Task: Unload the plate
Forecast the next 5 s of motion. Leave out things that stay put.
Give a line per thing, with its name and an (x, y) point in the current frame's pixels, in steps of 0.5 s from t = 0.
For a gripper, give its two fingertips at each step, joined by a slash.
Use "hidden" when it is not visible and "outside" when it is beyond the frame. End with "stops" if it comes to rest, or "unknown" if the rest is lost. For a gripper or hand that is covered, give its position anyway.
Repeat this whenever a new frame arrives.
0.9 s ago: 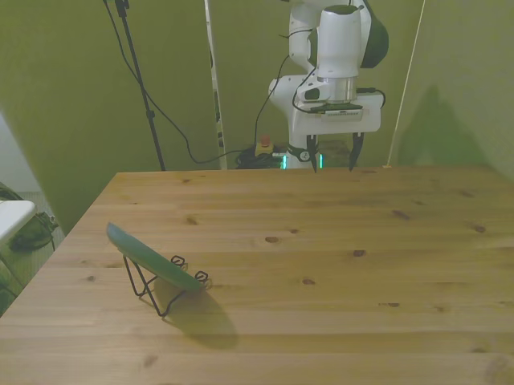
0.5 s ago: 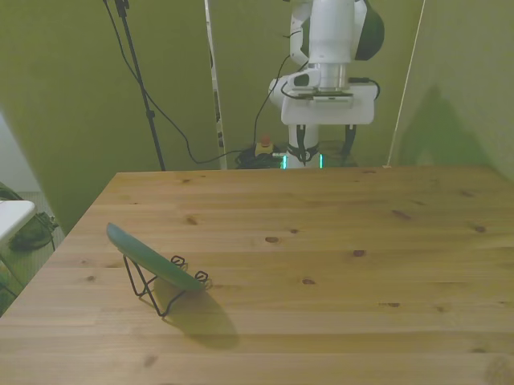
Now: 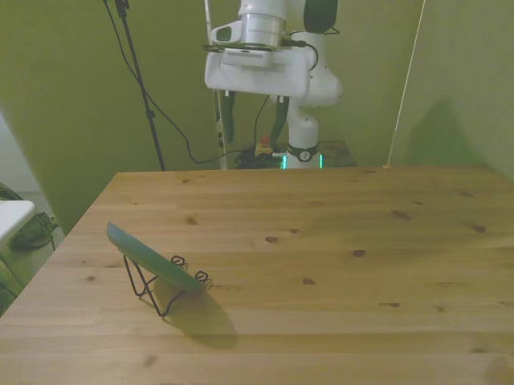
green plate: (153, 258) (153, 258) (153, 258) (153, 258) (153, 258) (153, 258) (153, 258) (153, 258) (153, 260) (151, 264) (172, 256)
black wire plate stand: (162, 283) (162, 283) (162, 283) (162, 283) (162, 283) (162, 283) (162, 283) (162, 283) (162, 284) (162, 289) (165, 293)
gripper: (225, 138)/(263, 144) (169, 125)/(203, 134) (129, 125)/(167, 138) (87, 146)/(131, 162) (76, 182)/(125, 198) (93, 195)/(142, 208) (95, 216)/(143, 229) (88, 234)/(139, 246) (85, 237)/(130, 246) (100, 242)/(121, 246) (113, 241)/(115, 241)

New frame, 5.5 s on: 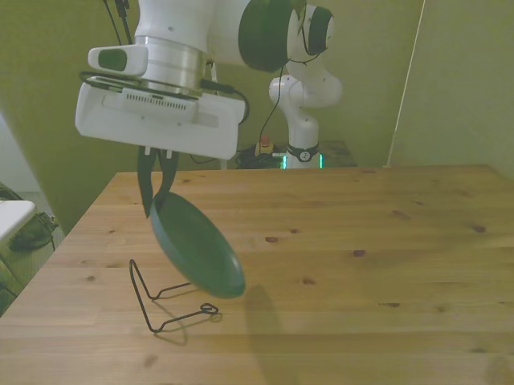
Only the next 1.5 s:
green plate: (198, 245) (242, 268) (287, 292) (322, 310)
gripper: (151, 213)/(151, 213) (255, 229)/(255, 229) (284, 278)/(284, 278) (268, 284)/(268, 284)

